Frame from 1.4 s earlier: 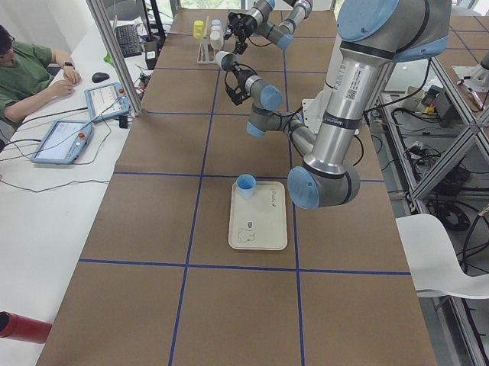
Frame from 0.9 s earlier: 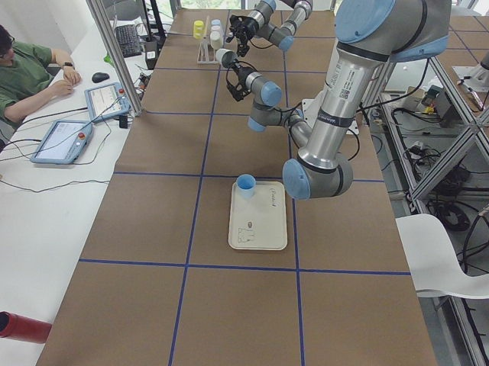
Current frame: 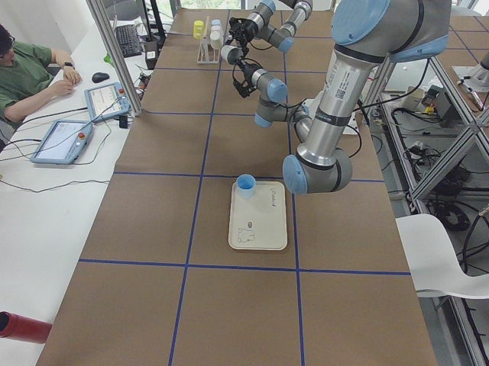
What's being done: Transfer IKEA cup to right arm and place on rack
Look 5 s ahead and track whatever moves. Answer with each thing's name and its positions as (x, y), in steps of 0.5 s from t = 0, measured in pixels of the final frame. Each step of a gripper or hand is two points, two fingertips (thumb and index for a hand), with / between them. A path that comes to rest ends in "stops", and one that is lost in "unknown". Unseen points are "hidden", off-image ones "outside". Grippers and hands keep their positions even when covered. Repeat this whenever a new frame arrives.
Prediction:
grey cup: (231, 54) (233, 53) (235, 53) (231, 50) (224, 47) (218, 43) (206, 38) (194, 32) (189, 26) (185, 19) (183, 15)
robot's left gripper: (237, 61)/(236, 61) (239, 60)/(239, 60) (240, 60)/(240, 60) (241, 59)/(240, 56) (245, 64)/(237, 50) (241, 70)/(237, 52) (225, 84)/(224, 64) (217, 103)/(216, 82) (216, 137)/(216, 116) (221, 166)/(223, 147) (222, 170)/(224, 150)
robot's right gripper: (227, 45)/(233, 60) (227, 45)/(233, 61) (226, 46)/(232, 61) (226, 49)/(231, 60) (222, 44)/(226, 56) (210, 38)/(214, 48) (194, 32)/(196, 39) (183, 26)/(187, 28) (177, 17)/(181, 14) (175, 14)/(180, 7) (178, 15)/(182, 9)

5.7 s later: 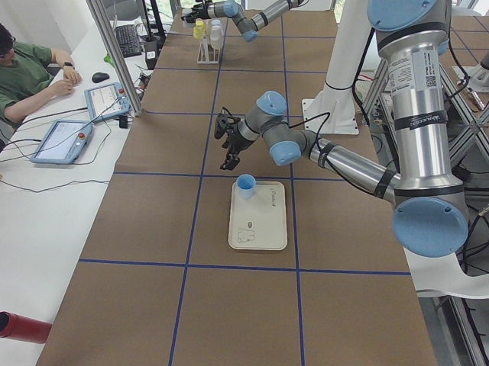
grey cup: (188, 18) (191, 21) (194, 23) (197, 25) (198, 27) (198, 30) (199, 32) stops
robot's left gripper: (222, 168)/(224, 148) (221, 167)/(223, 148) (221, 167)/(223, 148) (221, 167)/(223, 147) (220, 165)/(223, 146) (220, 164)/(222, 145) (220, 164)/(222, 144) (220, 164)/(223, 145) (221, 172)/(224, 153) (233, 184)/(235, 164) (235, 190)/(235, 171)
robot's right gripper: (183, 18)/(187, 12) (187, 22)/(191, 15) (190, 27)/(194, 20) (192, 28)/(196, 21) (192, 27)/(195, 20) (192, 25)/(195, 18) (192, 26)/(196, 18) (190, 23)/(195, 14) (185, 6)/(190, 0) outside/(191, 1) (200, 13)/(203, 20)

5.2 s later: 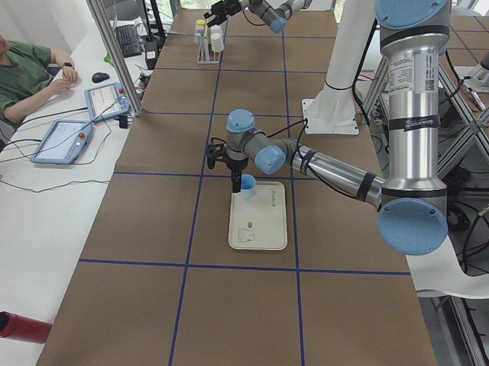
light blue cup: (246, 186) (246, 186) (246, 186) (246, 186) (246, 186) (234, 164) (216, 132) (202, 102) (210, 80) (216, 65) (220, 63)
hand on the left: (69, 81)/(73, 85) (69, 81)/(73, 85) (69, 82)/(73, 86) (72, 85)/(76, 90) (74, 89)/(79, 93) (74, 90)/(79, 94) (73, 89)/(77, 94) (73, 89)/(76, 93) (73, 91)/(78, 95) stops
hand on the right: (65, 77)/(70, 82) (65, 77)/(71, 82) (62, 72)/(67, 76) (50, 53)/(52, 51) (38, 35)/(37, 27) (32, 31)/(29, 24) (28, 35)/(25, 29) (25, 38)/(21, 33) (26, 37)/(21, 33) (27, 37)/(21, 32) outside
robot's left gripper: (235, 191)/(235, 172) (244, 193)/(243, 175) (247, 198)/(246, 181) (250, 200)/(249, 185) (251, 193)/(251, 188) (234, 183)/(234, 182) (212, 146)/(211, 146) (206, 113)/(206, 113) (219, 81)/(218, 81) (221, 74)/(221, 74) (230, 70)/(230, 69)
robot's right gripper: (204, 17)/(207, 25) (210, 23)/(212, 32) (211, 25)/(213, 34) (213, 27)/(215, 36) (213, 28)/(215, 37) (215, 31)/(217, 40) (219, 34)/(222, 45) (223, 34)/(227, 49) (221, 42)/(226, 57) stops

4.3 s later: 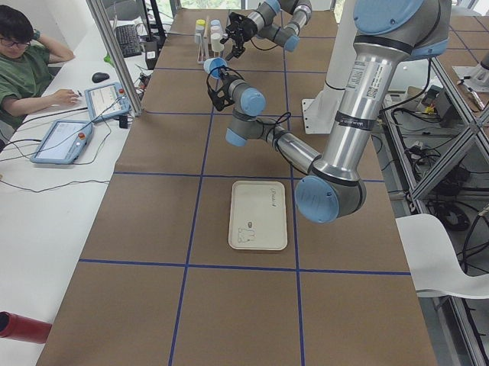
light blue cup: (215, 66) (219, 64) (223, 62) (226, 59) (227, 57) (230, 55) (227, 53) (224, 51) (216, 46) (196, 31) (185, 23)
robot's left gripper: (221, 74)/(221, 74) (225, 71)/(225, 71) (232, 68)/(232, 67) (232, 68)/(232, 67) (233, 65)/(233, 65) (235, 63)/(235, 62) (235, 63)/(234, 62) (233, 68)/(229, 61) (231, 76)/(223, 62) (215, 90)/(212, 71) (208, 119)/(210, 97)
robot's right gripper: (221, 43)/(227, 58) (222, 42)/(228, 58) (221, 43)/(227, 59) (221, 44)/(228, 60) (221, 47)/(227, 62) (222, 47)/(228, 62) (221, 47)/(227, 62) (219, 47)/(224, 59) (206, 36)/(210, 47) (186, 24)/(190, 29) (179, 22)/(184, 20)

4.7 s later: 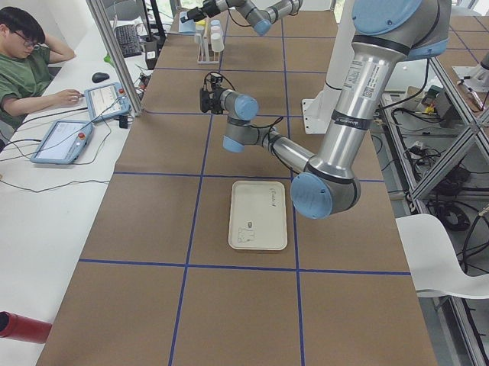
light blue cup: (186, 24) (183, 22) (179, 20) (177, 20) (182, 24) (189, 26) (195, 27) (198, 29) (199, 35) (200, 41) (200, 41)
hand on the right: outside outside outside outside outside outside outside (24, 12)/(17, 5) (26, 17)/(17, 7) (28, 22)/(17, 9) (28, 18)/(18, 6)
robot's left gripper: (209, 102)/(209, 81) (205, 135)/(208, 114) (207, 173)/(214, 154) (212, 198)/(221, 179) stops
robot's right gripper: (182, 21)/(186, 23) (178, 25)/(183, 22) (173, 20)/(178, 14) (172, 23)/(177, 16) (178, 27)/(182, 20) (188, 27)/(191, 20) (191, 30)/(194, 23) (194, 32)/(197, 25) (196, 35)/(199, 28) (197, 37)/(200, 27) (194, 31)/(196, 21)

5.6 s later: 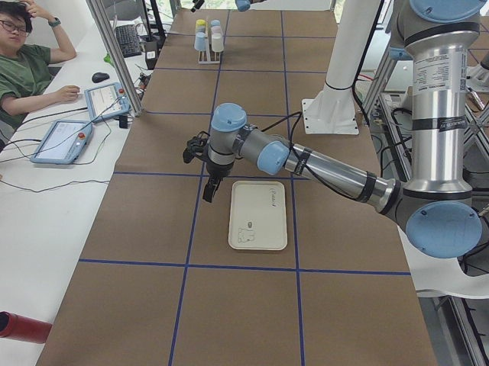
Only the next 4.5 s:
hand on the right: (28, 13)/(19, 3) (26, 15)/(18, 7) (25, 17)/(17, 10) (28, 17)/(19, 9) (29, 16)/(21, 8) (30, 14)/(24, 6) (35, 21)/(30, 14) (50, 48)/(47, 42) (57, 59)/(57, 58) (64, 70)/(67, 73)
robot's left gripper: (207, 202)/(218, 182) (202, 211)/(213, 189) (203, 241)/(216, 217) (208, 257)/(220, 232) (212, 274)/(222, 247) (212, 274)/(219, 247) (211, 270)/(218, 243) stops
robot's right gripper: (194, 8)/(195, 0) outside outside (232, 0)/outside (234, 1)/outside (233, 2)/outside (236, 5)/outside stops

